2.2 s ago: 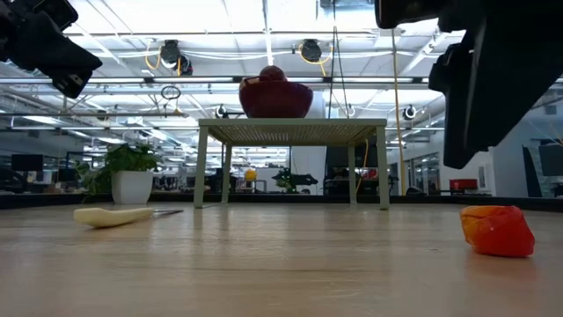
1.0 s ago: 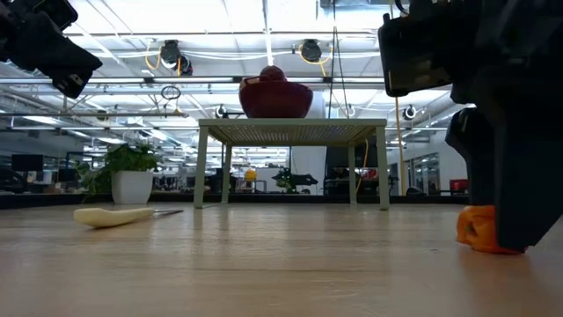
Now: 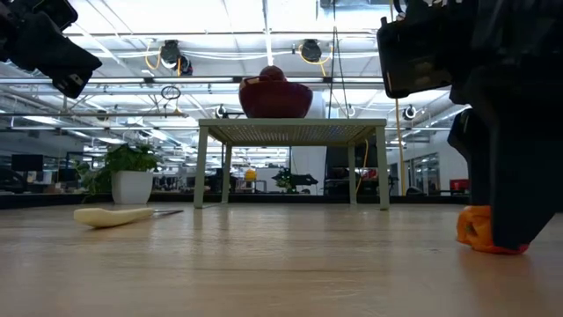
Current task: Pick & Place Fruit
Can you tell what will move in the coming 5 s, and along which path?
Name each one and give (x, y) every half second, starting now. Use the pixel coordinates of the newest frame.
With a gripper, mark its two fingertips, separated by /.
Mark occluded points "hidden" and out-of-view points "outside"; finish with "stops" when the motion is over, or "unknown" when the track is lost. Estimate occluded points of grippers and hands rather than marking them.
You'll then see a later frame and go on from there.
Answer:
orange-red toy fruit: (494, 230) (494, 229) (473, 180) (340, 37) hidden (296, 34) (295, 43) (295, 53) (295, 64) (293, 73) (292, 81)
robot's right gripper: (544, 276)/(515, 266) (541, 276)/(517, 267) (526, 259)/(515, 256) (322, 17)/(329, 41) outside (285, 29)/(289, 33) (297, 57)/(301, 59) (295, 67)/(298, 69) (290, 73)/(293, 74) stops

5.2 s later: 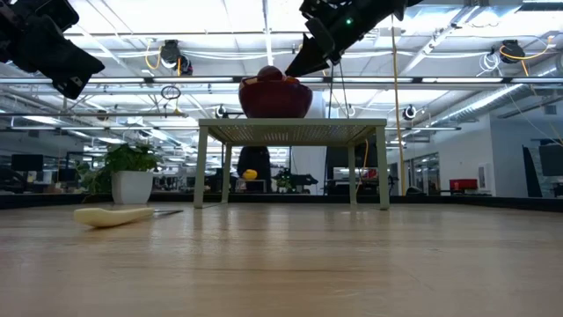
robot's left gripper: (103, 68)/(101, 66) (104, 67)/(102, 64) (112, 37)/(110, 34) (121, 43)/(120, 43) outside outside outside (189, 35)/(189, 34) (160, 87)/(160, 87) (144, 124)/(162, 118) (135, 134)/(185, 120)
robot's right gripper: (287, 75)/(291, 76) (300, 40)/(304, 44) (327, 1)/(328, 1) outside outside outside outside (476, 22)/(476, 22) (471, 36)/(471, 36) stops

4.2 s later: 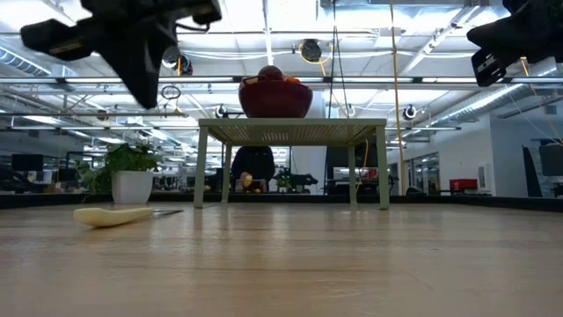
knife with cream handle: (124, 217) (124, 217) (124, 217) (124, 217) (128, 217) (142, 217) (146, 188) (203, 107) hidden hidden hidden
robot's left gripper: (150, 109)/(153, 108) (139, 127)/(175, 116) (132, 159)/(183, 150) (105, 209)/(160, 213) (115, 226)/(156, 229) (136, 228)/(143, 228) (138, 213)/(147, 213) (226, 106)/(234, 100) (321, 7)/outside outside outside
robot's right gripper: (471, 36)/(471, 36) (471, 36)/(471, 36) (470, 34)/(470, 34) (470, 34)/(470, 34) (470, 35)/(470, 35) (470, 35)/(470, 35) (470, 35)/(470, 35) (470, 32)/(470, 32) outside outside outside

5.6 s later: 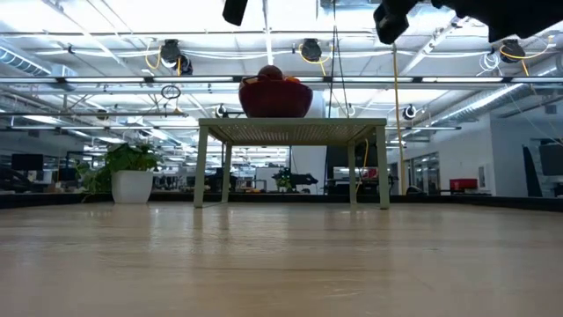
knife with cream handle: hidden hidden hidden hidden hidden hidden hidden (347, 6) (359, 28) (356, 49) (350, 73)
robot's left gripper: outside outside outside outside outside outside outside outside (277, 8)/outside (239, 50)/(256, 33) (205, 66)/(219, 59)
robot's right gripper: outside outside outside outside outside outside outside outside (352, 8)/(352, 14) (345, 36)/(346, 42) (337, 65)/(340, 68)

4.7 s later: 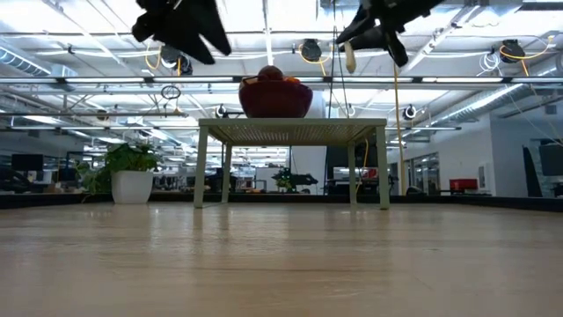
knife with cream handle: (349, 55) (351, 85) (348, 93) (344, 95) (337, 106) (335, 109) (337, 112) (338, 114) (337, 116) (327, 117) (327, 117)
robot's left gripper: (220, 61)/(235, 49) (201, 67)/(214, 62) (177, 66)/(186, 53) (162, 50)/(157, 26) (154, 71)/(148, 48) (154, 72)/(148, 50) (154, 72)/(148, 49) (154, 72)/(148, 49) (154, 72)/(148, 49) (153, 73)/(147, 51) (154, 64)/(147, 41)
robot's right gripper: (337, 44)/(339, 49) (339, 82)/(343, 84) (336, 94)/(340, 97) (336, 95)/(340, 98) (323, 105)/(327, 108) (325, 113)/(329, 116) (324, 117)/(328, 119) (326, 118)/(330, 120) (326, 118)/(333, 122) (326, 118)/(333, 122) (335, 107)/(336, 108)

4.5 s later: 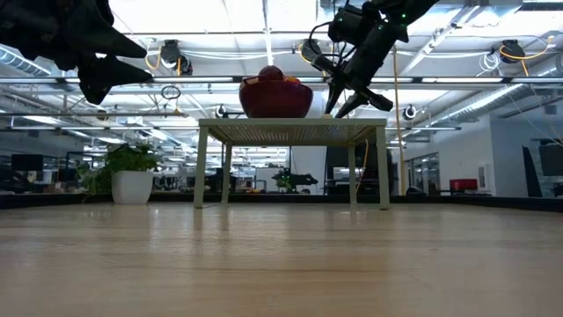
robot's left gripper: (153, 73)/(147, 51) (154, 64)/(147, 41) (147, 49)/(140, 26) (148, 51)/(143, 30) (148, 51)/(143, 29) (149, 51)/(145, 31) (152, 36)/(144, 18) (159, 49)/(151, 32) (141, 43)/(130, 24) (129, 43)/(115, 27) (124, 50)/(105, 32)
robot's right gripper: (326, 118)/(333, 122) (335, 107)/(336, 108) (343, 67)/(343, 67) (373, 54)/(373, 55) (402, 52)/(402, 52) (409, 71)/(409, 71) (420, 72)/(420, 72) (421, 84)/(421, 84) (421, 92)/(421, 92) (421, 96)/(421, 96) (424, 105)/(424, 105)

